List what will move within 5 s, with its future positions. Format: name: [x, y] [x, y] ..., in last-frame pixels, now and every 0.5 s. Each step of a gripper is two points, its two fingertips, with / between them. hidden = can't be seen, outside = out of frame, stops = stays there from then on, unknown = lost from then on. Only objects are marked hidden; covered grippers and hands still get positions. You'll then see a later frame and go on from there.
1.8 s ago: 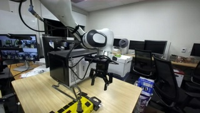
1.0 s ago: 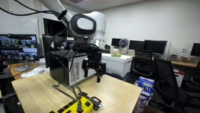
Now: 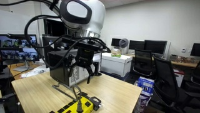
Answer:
gripper: [87, 83]/[71, 77] [93, 86]/[74, 84] [91, 91]/[72, 93] [89, 94]/[71, 99] [84, 98]/[68, 104] [86, 97]/[70, 104] [84, 99]/[70, 105] [80, 100]/[75, 103] [79, 100]/[77, 101] [80, 101]/[77, 101] [81, 102]/[78, 103]

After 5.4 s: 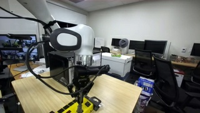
gripper: [81, 103]/[78, 103] [80, 103]/[78, 103] [80, 103]/[78, 103] [80, 103]/[73, 105] [80, 103]/[63, 104] [80, 99]/[62, 100] [87, 90]/[71, 91] [91, 78]/[75, 79] [87, 73]/[70, 71] [82, 83]/[69, 77] [87, 89]/[78, 82]

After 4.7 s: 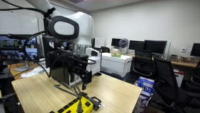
gripper: [83, 89]/[72, 82] [89, 86]/[80, 79] [83, 79]/[73, 73] [70, 78]/[57, 73] [75, 79]/[61, 75] [65, 93]/[55, 87] [56, 101]/[53, 99] [55, 104]/[55, 103] [57, 105]/[53, 103] stops

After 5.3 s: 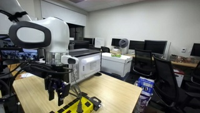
gripper: [60, 105]/[52, 100] [61, 105]/[55, 100] [62, 100]/[62, 100] [66, 102]/[66, 102] [69, 106]/[69, 105] [69, 109]/[69, 108] [70, 111]/[70, 110] [71, 109]/[70, 108] [73, 97]/[64, 93] [50, 85]/[40, 78] [41, 64]/[30, 59]

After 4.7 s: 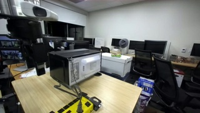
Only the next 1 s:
gripper: [41, 75]/[32, 69] [43, 61]/[31, 57] [49, 51]/[40, 50]

